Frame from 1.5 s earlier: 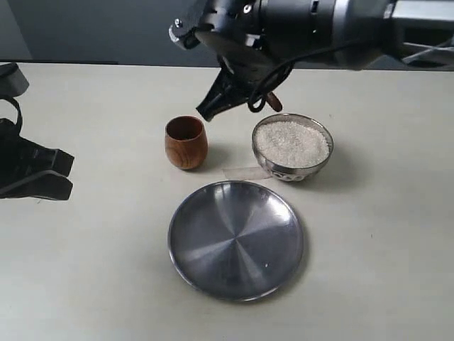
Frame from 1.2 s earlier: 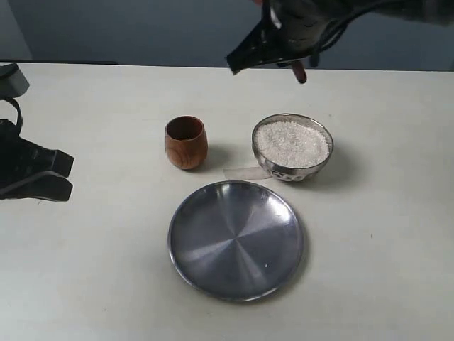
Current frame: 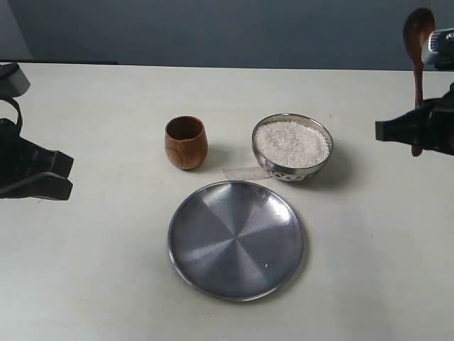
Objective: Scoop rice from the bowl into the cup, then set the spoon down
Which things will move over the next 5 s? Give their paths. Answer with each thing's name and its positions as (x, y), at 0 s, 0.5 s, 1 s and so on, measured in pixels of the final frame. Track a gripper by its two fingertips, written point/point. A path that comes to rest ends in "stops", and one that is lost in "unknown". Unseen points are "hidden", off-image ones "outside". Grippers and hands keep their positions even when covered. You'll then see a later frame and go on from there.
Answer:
red wooden spoon: (419, 82) (402, 129) (386, 176) (320, 193) (275, 208) (258, 229) (253, 232) (248, 236) (245, 238) stops
robot's left gripper: (39, 171)/(39, 171) (39, 171)/(39, 171) (40, 171)/(40, 171) (40, 171)/(40, 171) (40, 171)/(40, 171) (40, 171)/(40, 171) (40, 171)/(40, 171) (40, 172)/(40, 172) (40, 174)/(41, 174) (40, 174)/(40, 174) outside
robot's right gripper: (412, 122)/(425, 120) (419, 192)/(433, 193) (385, 223)/(397, 224) (322, 224)/(333, 222) (282, 235)/(292, 230) (264, 254)/(274, 249) (262, 253)/(272, 248) (255, 253)/(276, 243) (278, 190)/(278, 190) (359, 160)/(359, 160) (441, 174)/(441, 174)

